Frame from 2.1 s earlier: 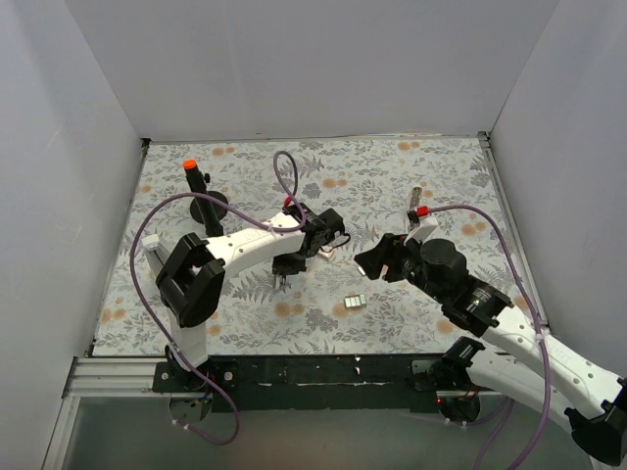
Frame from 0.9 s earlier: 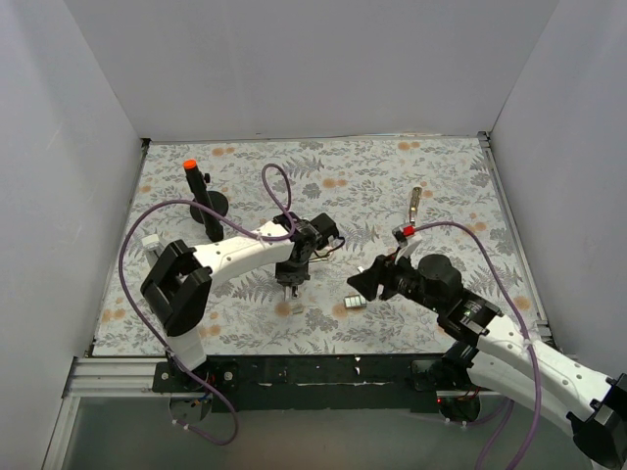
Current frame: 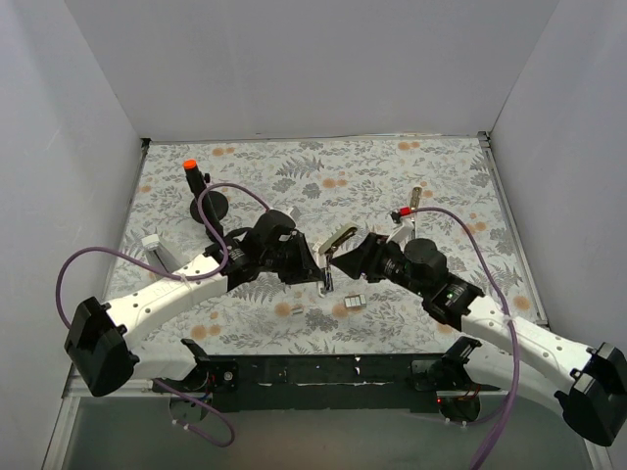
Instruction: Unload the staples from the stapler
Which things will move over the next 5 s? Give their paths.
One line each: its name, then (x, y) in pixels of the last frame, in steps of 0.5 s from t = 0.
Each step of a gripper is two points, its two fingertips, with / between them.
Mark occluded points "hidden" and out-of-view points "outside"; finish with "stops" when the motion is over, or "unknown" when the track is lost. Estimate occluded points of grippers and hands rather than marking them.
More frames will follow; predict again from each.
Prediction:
beige metal stapler: (331, 257) (339, 253) (352, 238) (383, 227) (386, 223) stops
robot's left gripper: (321, 277)/(323, 276) (331, 274)/(333, 273) (325, 273)/(343, 268) (301, 270)/(333, 272) (275, 282)/(306, 290) (278, 274)/(308, 283) (277, 271)/(308, 281) (273, 262)/(303, 274) (255, 249)/(287, 259) (236, 236)/(268, 239) (224, 238)/(255, 236)
robot's right gripper: (332, 259)/(346, 260) (327, 253)/(333, 253) (342, 237)/(345, 237) (380, 223)/(384, 222) (384, 223)/(387, 223) (382, 223)/(393, 223) (376, 209)/(396, 209) (355, 245)/(366, 239) (313, 295)/(321, 283) (299, 311)/(298, 293) (295, 318)/(292, 302)

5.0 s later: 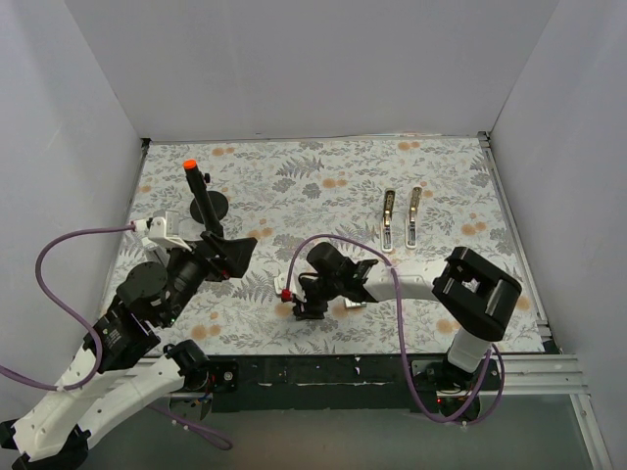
robot's left gripper: (224, 238)/(255, 236) (220, 237)/(251, 235) (218, 237)/(250, 234) (218, 237)/(249, 234) (233, 246)/(267, 241) (238, 221)/(272, 207) (238, 198)/(272, 184) (233, 199)/(267, 184) stops
robot's right gripper: (295, 319)/(292, 303) (295, 317)/(292, 303) (294, 313)/(293, 307) (294, 312)/(294, 307) (307, 294)/(308, 288) (304, 287)/(308, 278) (302, 297)/(306, 285) (300, 304)/(303, 292) (300, 307)/(302, 296) stops

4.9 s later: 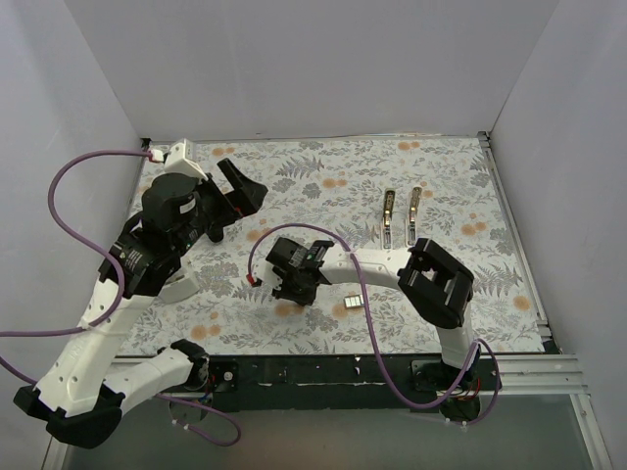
robot's left gripper: (231, 200)/(265, 186) (233, 212)/(267, 199) (242, 235)/(275, 224) (262, 262)/(292, 259) (268, 267)/(296, 269) (269, 265)/(296, 268) stops
robot's right gripper: (301, 303)/(302, 299) (313, 296)/(314, 293) (333, 282)/(335, 281) (357, 296)/(359, 294) stops

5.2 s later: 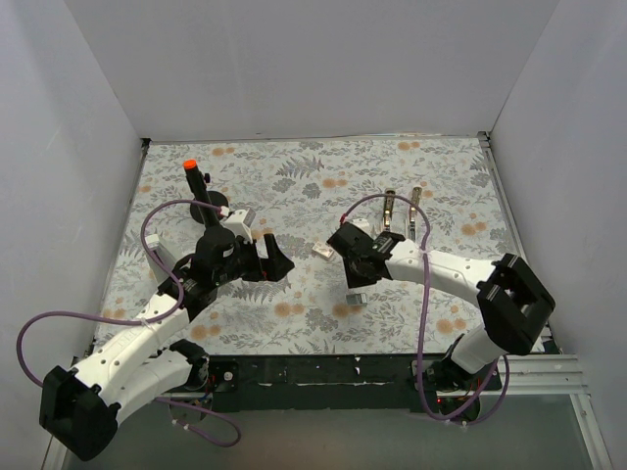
small staple strip: hidden hidden (362, 270) (362, 270) (362, 270) (362, 270) (362, 270) (362, 270) hidden (358, 296) (358, 298)
robot's right gripper: (355, 283)/(360, 282) (361, 268)/(368, 265) (360, 268)/(366, 265) (359, 269)/(365, 266) (356, 264)/(362, 261) (357, 268)/(364, 265) (359, 271)/(365, 268) (359, 271)/(362, 269) (355, 270)/(359, 269) (353, 292)/(356, 291) (354, 292)/(358, 291)

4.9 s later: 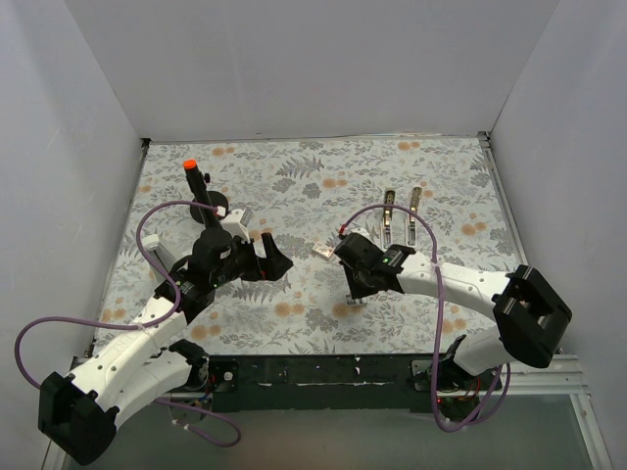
robot's right gripper: (353, 293)/(357, 291) (355, 295)/(359, 294) (356, 296)/(360, 295) (356, 297)/(360, 296) (355, 297)/(359, 296) (355, 297)/(360, 295) (353, 295)/(358, 293) (340, 293)/(344, 292) (344, 275)/(351, 273) (322, 251)/(336, 238) (316, 255)/(328, 239)

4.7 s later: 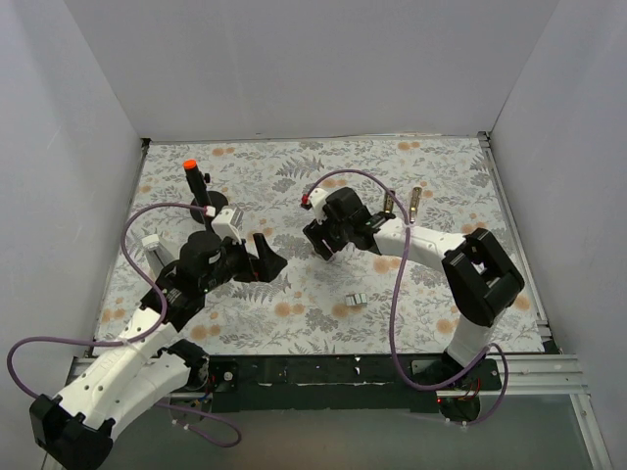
small white staple box: (323, 251) hidden hidden hidden hidden (307, 297) stops
robot's left gripper: (257, 258)/(286, 260) (256, 257)/(285, 262) (256, 257)/(285, 262) (255, 256)/(283, 261) (254, 255)/(282, 260) (256, 247)/(287, 243) (268, 270)/(297, 263) (270, 277)/(299, 272) (276, 280)/(302, 277) (283, 285)/(302, 282) (283, 287)/(302, 283)
robot's right gripper: (316, 250)/(331, 233) (316, 258)/(327, 243) (310, 267)/(317, 255) (304, 301)/(308, 288) (304, 297)/(312, 276) (347, 286)/(352, 261) (358, 308)/(357, 283) (361, 311)/(359, 288) (360, 310)/(359, 288) (358, 308)/(357, 291) (356, 304)/(357, 292)

